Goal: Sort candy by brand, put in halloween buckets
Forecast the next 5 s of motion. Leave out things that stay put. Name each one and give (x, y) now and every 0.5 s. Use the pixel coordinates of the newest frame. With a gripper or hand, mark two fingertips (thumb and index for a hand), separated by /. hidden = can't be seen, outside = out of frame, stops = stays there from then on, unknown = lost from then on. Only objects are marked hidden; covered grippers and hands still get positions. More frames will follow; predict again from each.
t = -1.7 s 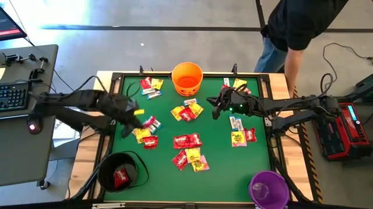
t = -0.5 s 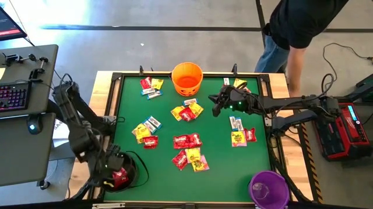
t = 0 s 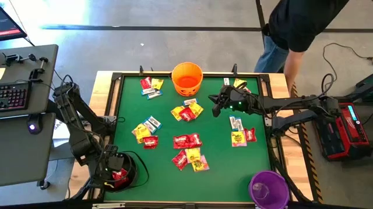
red Skittles packet: (120, 175) (125, 175) stops
red Skittles packet: (181, 142) (181, 142) (181, 142) (181, 142) (181, 142) (181, 142) (181, 142) (177, 140) (152, 144) (137, 157) (123, 169)
hand on the left: (286, 91)/(288, 96) (282, 84)/(285, 89) (285, 85)/(288, 90) (286, 80)/(288, 84) (269, 74)/(272, 79) (269, 74)/(272, 79) (277, 69)/(280, 73) (284, 71)/(287, 77) (292, 92)/(295, 98) (289, 88)/(292, 93) (287, 84)/(289, 89)
hand on the right: outside outside outside outside outside (315, 35)/(314, 38) outside outside (333, 38)/(333, 42) (335, 39)/(334, 43) (336, 40)/(336, 44)
robot's left gripper: (112, 173)/(111, 173) (116, 170)/(115, 172) (130, 147)/(130, 147) (162, 132)/(162, 132) (175, 134)/(175, 140) (176, 134)/(175, 140) (175, 138)/(175, 139) (169, 135)/(169, 135) (142, 140)/(142, 140) (113, 160)/(113, 160) (111, 168)/(111, 168)
robot's right gripper: (208, 97)/(209, 96) (208, 96)/(208, 96) (208, 97)/(208, 97) (207, 100)/(207, 99) (204, 107)/(206, 103) (205, 105)/(207, 101) stops

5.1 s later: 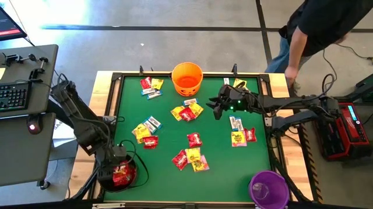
red Skittles packet: (249, 135) (249, 135) (249, 135) (249, 135) (249, 135) (249, 135) (249, 135) (236, 126) (223, 116) (209, 106) (203, 103)
yellow Sour Patch packet: (238, 139) (238, 139) (238, 139) (238, 139) (238, 139) (238, 139) (238, 139) (235, 140) (232, 142) (229, 143) (229, 143)
hand on the left: (286, 83)/(288, 88) (272, 75)/(275, 80) (266, 71)/(269, 76) (294, 71)/(300, 75) (290, 69)/(293, 72) (312, 42)/(316, 44) (328, 59)/(332, 63) outside outside outside outside
robot's left gripper: (111, 169)/(111, 169) (112, 170)/(112, 173) (122, 165)/(121, 169) (149, 148)/(149, 149) (153, 141)/(153, 141) (155, 140)/(155, 140) (156, 136)/(156, 136) (164, 124)/(164, 124) (180, 118)/(181, 121) (187, 105)/(189, 111) (189, 102)/(191, 108)
robot's right gripper: (206, 104)/(209, 100) (207, 106)/(209, 102) (231, 119)/(234, 116) (247, 131)/(250, 127) (244, 131)/(249, 125) (244, 130)/(246, 128) (244, 131)/(245, 131) (238, 122)/(238, 122) (222, 110)/(222, 110) (216, 102)/(216, 102) (209, 98)/(209, 98)

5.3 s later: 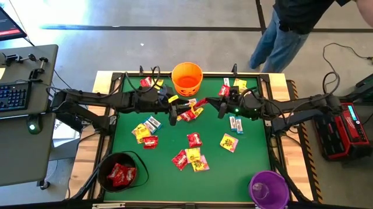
red Skittles packet: (200, 103) (199, 100) (200, 99) (200, 98) (190, 105) (173, 116) (138, 148) (119, 170) (123, 174) (125, 172) (124, 169)
hand on the left: outside (337, 57)/(343, 62) (327, 38)/(330, 44) (316, 19)/(317, 27) (302, 18)/(303, 25) (285, 28)/(288, 34) (278, 52)/(279, 58) (278, 45)/(279, 53) outside outside outside
robot's left gripper: (189, 102)/(191, 107) (189, 101)/(191, 106) (195, 100)/(197, 105) (197, 98)/(198, 101) (192, 97)/(192, 97) (170, 115)/(170, 115) (129, 156)/(129, 156) (119, 166)/(119, 166) (124, 174)/(124, 174) (121, 171)/(121, 177) (130, 154)/(130, 156)
robot's right gripper: (206, 98)/(206, 98) (207, 95)/(207, 95) (207, 93)/(207, 93) (207, 93)/(207, 93) (206, 99)/(207, 97) (205, 109)/(207, 105) (206, 108)/(208, 105) (207, 106)/(209, 104) (207, 107)/(209, 105) (205, 115)/(208, 110) (202, 143)/(203, 133)

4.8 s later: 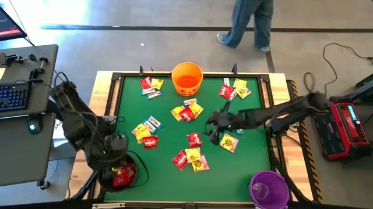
red Skittles packet: (195, 140) (195, 140) (195, 139) (187, 138) (173, 127) (164, 120) (153, 130) (139, 145) (127, 160) (123, 171) (124, 173)
yellow Sour Patch packet: (193, 155) (193, 155) (195, 153) (198, 150) stops
robot's left gripper: (126, 160)/(126, 165) (135, 148)/(135, 148) (136, 148)/(136, 148) (142, 138)/(142, 138) (148, 124)/(148, 128) (157, 113)/(158, 122) (161, 119)/(161, 124) (154, 128)/(154, 129) (120, 162)/(120, 163) (116, 178)/(116, 179) (116, 177)/(116, 179)
robot's right gripper: (202, 134)/(204, 125) (199, 150)/(200, 140) (198, 143)/(198, 140) (190, 142)/(190, 142) (180, 129)/(180, 129) (167, 120)/(167, 120) (166, 124)/(166, 124) (168, 125)/(170, 118) (179, 117)/(181, 109) stops

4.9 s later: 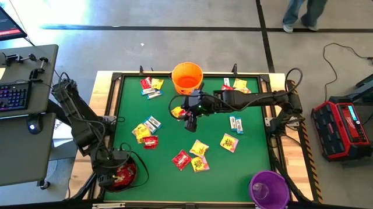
red Skittles packet: (226, 92) (226, 92) (226, 92) (226, 92) (226, 92) (226, 92) (226, 92) (226, 92) (226, 92) (224, 93) (218, 94)
robot's left gripper: (116, 177)/(116, 179) (115, 177)/(114, 182) (121, 172)/(120, 176) (138, 157)/(137, 158) (154, 126)/(154, 127) (160, 114)/(160, 115) (165, 113)/(166, 114) (169, 121)/(170, 122) (173, 125)/(173, 125) (170, 119)/(170, 119) (170, 117)/(170, 117)
robot's right gripper: (180, 117)/(181, 109) (180, 117)/(181, 109) (183, 114)/(184, 110) (193, 121)/(193, 121) (219, 113)/(219, 113) (226, 110)/(226, 110) (230, 100)/(230, 100) (230, 94)/(235, 92) (220, 96)/(225, 93) (222, 99)/(227, 95) (222, 97)/(223, 97)

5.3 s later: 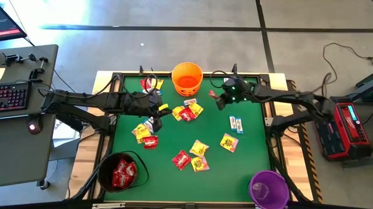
red Skittles packet: (214, 95) (198, 110) (198, 120) (198, 120) (196, 121) (168, 130) (131, 152) (120, 168) (123, 169) (125, 168) (126, 168)
robot's left gripper: (172, 111)/(172, 111) (179, 106)/(179, 112) (186, 109)/(186, 117) (195, 117)/(194, 124) (193, 121)/(193, 122) (163, 129)/(163, 129) (126, 151)/(126, 151) (115, 170)/(115, 170) (114, 172)/(113, 174) (114, 172)/(113, 176) (131, 160)/(130, 163)
robot's right gripper: (215, 99)/(215, 99) (203, 114)/(203, 114) (205, 123)/(205, 123) (205, 123)/(205, 123) (203, 119)/(203, 119) (202, 112)/(203, 109) stops

